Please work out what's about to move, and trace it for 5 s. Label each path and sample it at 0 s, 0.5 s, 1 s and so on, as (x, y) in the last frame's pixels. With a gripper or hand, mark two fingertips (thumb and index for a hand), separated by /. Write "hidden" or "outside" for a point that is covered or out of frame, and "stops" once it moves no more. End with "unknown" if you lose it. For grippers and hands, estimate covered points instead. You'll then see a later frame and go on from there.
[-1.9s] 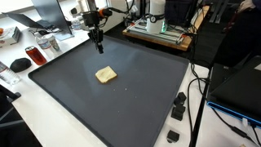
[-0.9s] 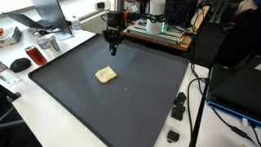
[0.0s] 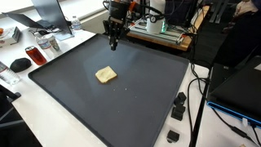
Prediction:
human hand: outside outside outside outside (259, 24)/(255, 29) (252, 23)/(242, 29) (243, 22)/(227, 29) (237, 5)/(222, 13) outside outside outside
gripper: (112, 45)/(115, 46) (118, 46)/(121, 48) (119, 47)/(122, 49) (121, 46)/(125, 48) (124, 54)/(127, 57) (116, 64)/(120, 67) (106, 68)/(109, 71) (104, 66)/(107, 69) (102, 61)/(105, 63) (104, 57)/(107, 59) (106, 58)/(109, 60)

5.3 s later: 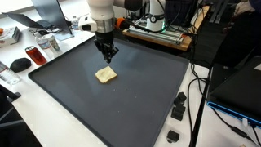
human hand: outside outside outside outside outside (243, 1)/(236, 2) (243, 1)/(236, 2) (243, 0)/(236, 1) (243, 1)/(236, 2) (240, 2)/(232, 7) (236, 5)/(228, 13)
gripper: (106, 59)/(109, 61) (107, 64)/(110, 66) (109, 69)/(112, 70) (108, 70)/(110, 72) (107, 71)/(110, 72) (106, 72)/(109, 74) stops

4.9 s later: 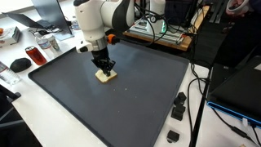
gripper: (106, 73)/(109, 74) (105, 73)/(108, 74) (105, 73)/(108, 74) (104, 75)/(107, 76) (104, 75)/(107, 76) (104, 75)/(107, 76) (104, 75)/(107, 76) (104, 73)/(107, 74) (103, 66)/(107, 67) (107, 66)/(111, 67) (115, 68)/(118, 70)

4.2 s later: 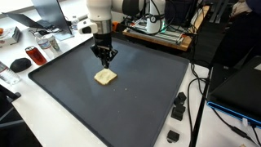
human hand: outside outside outside outside (248, 4)/(233, 15) (228, 1)/(213, 12) outside outside outside outside outside
gripper: (104, 65)/(107, 66) (110, 67)/(114, 69) (115, 69)/(119, 72) (111, 70)/(114, 73) (104, 74)/(106, 77) (95, 78)/(97, 81) (90, 76)/(92, 78) (87, 74)/(89, 75) (86, 72)/(88, 73) (88, 71)/(89, 71) (88, 65)/(90, 65)

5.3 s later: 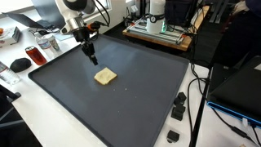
gripper: (94, 62)/(95, 62) (98, 59)/(99, 59) (100, 57)/(101, 57) (107, 55)/(109, 55) (112, 50)/(115, 51) (114, 55)/(117, 57) (110, 63)/(113, 65) (105, 63)/(108, 65) (107, 67)/(110, 68) (107, 68)/(110, 70) (107, 69)/(110, 70)

